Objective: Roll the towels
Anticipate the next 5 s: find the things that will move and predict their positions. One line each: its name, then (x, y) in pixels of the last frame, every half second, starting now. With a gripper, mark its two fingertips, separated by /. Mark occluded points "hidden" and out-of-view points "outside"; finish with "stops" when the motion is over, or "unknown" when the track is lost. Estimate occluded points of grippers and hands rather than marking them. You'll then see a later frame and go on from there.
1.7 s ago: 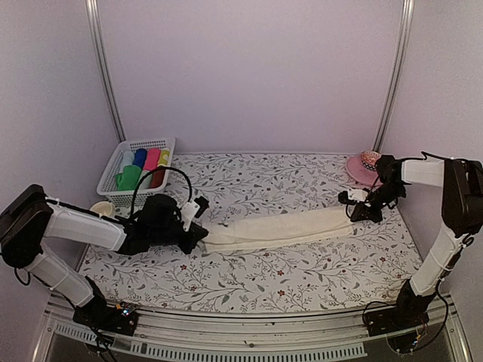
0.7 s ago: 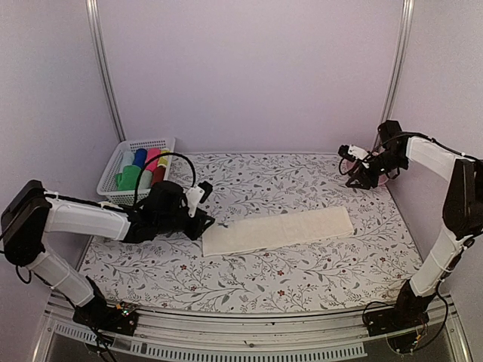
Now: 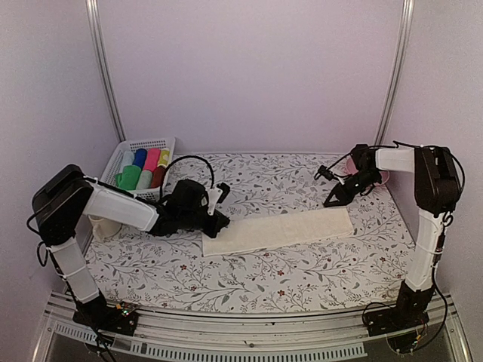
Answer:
robot's left gripper: (229, 222)/(229, 222) (225, 232)/(225, 232) (216, 226)/(226, 230) (211, 226)/(224, 230) (205, 217)/(229, 225) (201, 211)/(227, 220) (193, 210)/(220, 220) (189, 215)/(216, 224) (188, 216)/(215, 225) (186, 219)/(213, 228) (185, 220)/(213, 229)
robot's right gripper: (326, 204)/(327, 203) (329, 210)/(330, 210) (331, 210)/(334, 208) (344, 214)/(347, 211) (345, 221)/(353, 216) (341, 225)/(347, 221) (346, 220)/(347, 220) (356, 197)/(356, 197) (306, 193)/(307, 192) (281, 208)/(281, 208) (273, 204)/(273, 204)

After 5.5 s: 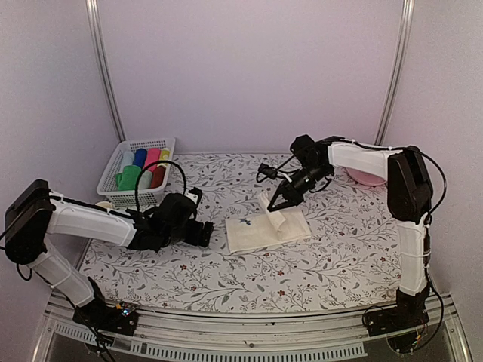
robot's left gripper: (186, 220)/(213, 229) (186, 221)/(213, 230) (187, 221)/(214, 230) (187, 222)/(214, 231) (188, 222)/(215, 231) (188, 223)/(215, 232) (189, 223)/(216, 232) (235, 213)/(248, 217) (244, 222)/(244, 222) (237, 227)/(237, 227) (229, 222)/(238, 225)
robot's right gripper: (269, 210)/(269, 210) (262, 214)/(262, 214) (253, 223)/(253, 222) (250, 223)/(250, 222) (248, 224)/(248, 223) (245, 227)/(245, 226) (242, 225)/(243, 222) (281, 204)/(281, 203) (295, 228)/(295, 227) (300, 233)/(301, 232) (299, 224)/(300, 223)

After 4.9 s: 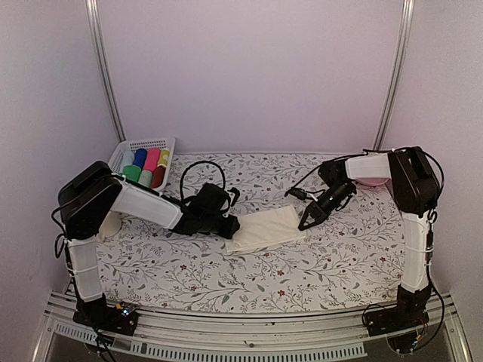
cream towel: (266, 229) (266, 229) (266, 229) (266, 230) (264, 229) (263, 229) (263, 228) (263, 228) (263, 228) (264, 226) (277, 218)
robot's left gripper: (232, 224)/(238, 226) (231, 215)/(241, 219) (245, 233)/(245, 233) (241, 245)/(241, 245) (237, 241)/(247, 246) (234, 219)/(249, 225) (222, 221)/(235, 226) (215, 216)/(234, 223) (212, 215)/(232, 223) (211, 221)/(229, 228) (230, 192)/(253, 203)
robot's right gripper: (300, 228)/(301, 228) (290, 191)/(291, 190) (284, 203)/(285, 203) (287, 211)/(288, 211) (289, 207)/(290, 207) (293, 211)/(294, 211) (295, 227)/(295, 228) (297, 210)/(297, 211) (292, 206)/(295, 204) (292, 202)/(296, 198) (295, 199)/(304, 189)

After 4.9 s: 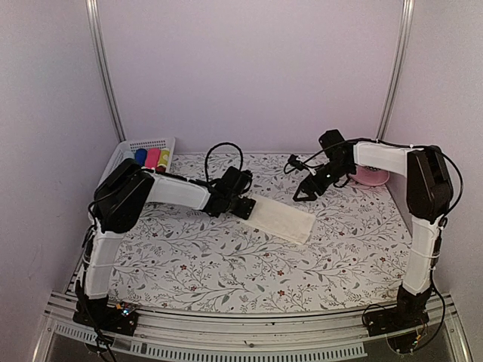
cream towel: (277, 219) (279, 216) (281, 216) (280, 212) (283, 204) (283, 202) (283, 202) (283, 202) (280, 209) (277, 215) (274, 216)
robot's left gripper: (228, 197)/(249, 207) (226, 174)/(251, 185) (218, 195)/(246, 207) (216, 214)/(245, 228) (236, 218)/(255, 244) (277, 208)/(280, 234) (280, 223)/(280, 240) (280, 226)/(280, 232) (274, 235)/(274, 235) (266, 239)/(266, 239) (263, 239)/(263, 239)
robot's right gripper: (294, 200)/(302, 191) (298, 191)/(312, 175) (271, 190)/(283, 170) (265, 192)/(280, 174) (282, 184)/(298, 168) (321, 140)/(340, 128) (322, 154)/(339, 142) (323, 161)/(338, 144) (323, 206)/(323, 178) (305, 248)/(295, 221) (296, 249)/(291, 229)

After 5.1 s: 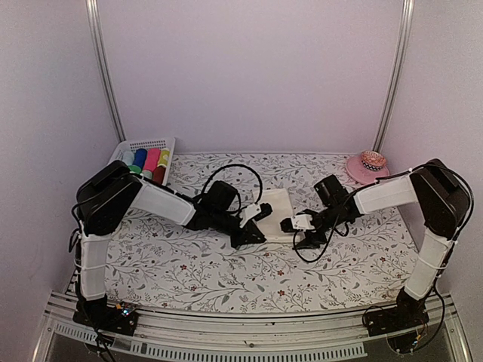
robot's left gripper: (264, 240)/(264, 240) (262, 241)/(262, 241) (259, 236)/(261, 240) (255, 230)/(259, 236) (249, 220)/(255, 234) (273, 235)/(274, 245) (273, 237)/(274, 245) (273, 234)/(274, 242) (274, 233)/(276, 241) (270, 231)/(272, 238) (269, 231)/(271, 238)
robot's right gripper: (294, 248)/(290, 231) (291, 241)/(290, 237) (293, 237)/(293, 237) (294, 239)/(293, 239) (293, 239)/(293, 239) (293, 239)/(293, 238) (293, 239)/(293, 238) (293, 238)/(293, 238) (304, 232)/(301, 219) (308, 246)/(302, 226) (294, 246)/(288, 227)

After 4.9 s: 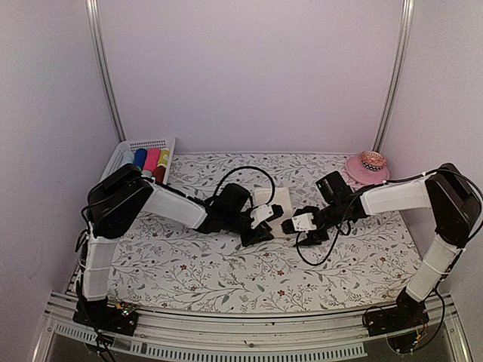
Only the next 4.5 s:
robot's left gripper: (269, 231)/(271, 238) (269, 231)/(271, 238) (269, 231)/(271, 238) (267, 231)/(269, 237) (267, 231)/(269, 237) (267, 230)/(270, 237) (267, 231)/(270, 237) (268, 230)/(270, 237) (262, 228)/(267, 244) (257, 222)/(262, 242)
robot's right gripper: (295, 245)/(289, 226) (291, 246)/(287, 229) (289, 240)/(287, 227) (289, 238)/(287, 222) (292, 243)/(289, 230) (291, 240)/(287, 225) (291, 245)/(288, 233) (289, 241)/(286, 230) (286, 233)/(286, 232) (288, 238)/(288, 238)

